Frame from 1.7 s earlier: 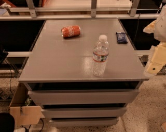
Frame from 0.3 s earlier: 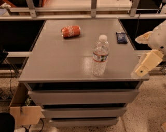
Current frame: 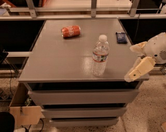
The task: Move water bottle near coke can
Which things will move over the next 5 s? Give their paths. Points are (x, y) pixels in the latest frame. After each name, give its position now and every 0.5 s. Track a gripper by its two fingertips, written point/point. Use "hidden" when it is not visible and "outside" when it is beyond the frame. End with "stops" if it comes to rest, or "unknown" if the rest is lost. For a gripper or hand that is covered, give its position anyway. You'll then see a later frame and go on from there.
clear plastic water bottle: (100, 57) (100, 57) (100, 57) (100, 57) (100, 57) (100, 57) (100, 57) (96, 56) (72, 63) (74, 65) (75, 67)
robot gripper: (126, 79)/(130, 48) (125, 78)/(128, 47) (121, 75)/(125, 46) (117, 73)/(122, 44) (112, 71)/(118, 42) (110, 70)/(114, 42) (106, 65)/(108, 44) (103, 57)/(103, 48) (102, 53)/(102, 50) (104, 63)/(103, 44) (106, 69)/(103, 40)

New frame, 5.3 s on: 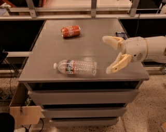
clear plastic water bottle: (77, 68) (77, 68) (77, 68) (76, 69) (74, 73) (72, 73) (72, 72) (75, 63) (79, 51) (78, 51) (75, 47)
robot gripper: (107, 71)/(103, 39) (100, 76)/(96, 39) (93, 81)/(87, 43) (85, 84)/(79, 51) (77, 80)/(73, 64) (75, 78)/(71, 64) (74, 76)/(71, 65) (78, 67)/(75, 56) (81, 54)/(78, 44) (80, 54)/(77, 44) (77, 50)/(74, 39)

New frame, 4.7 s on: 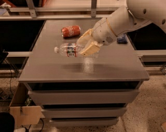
clear plastic water bottle: (77, 51) (74, 45) (70, 39) (67, 36) (67, 39) (67, 40) (67, 40) (67, 40) (68, 41) (68, 43) (68, 43)
robot gripper: (80, 53)/(77, 43) (76, 48)/(73, 38) (72, 42)/(69, 32) (69, 39)/(67, 30) (69, 41)/(66, 33) (69, 42)/(66, 34) (68, 42)/(66, 35) (68, 42)/(66, 35) (71, 45)/(68, 31) (76, 49)/(70, 25) (78, 49)/(72, 21)

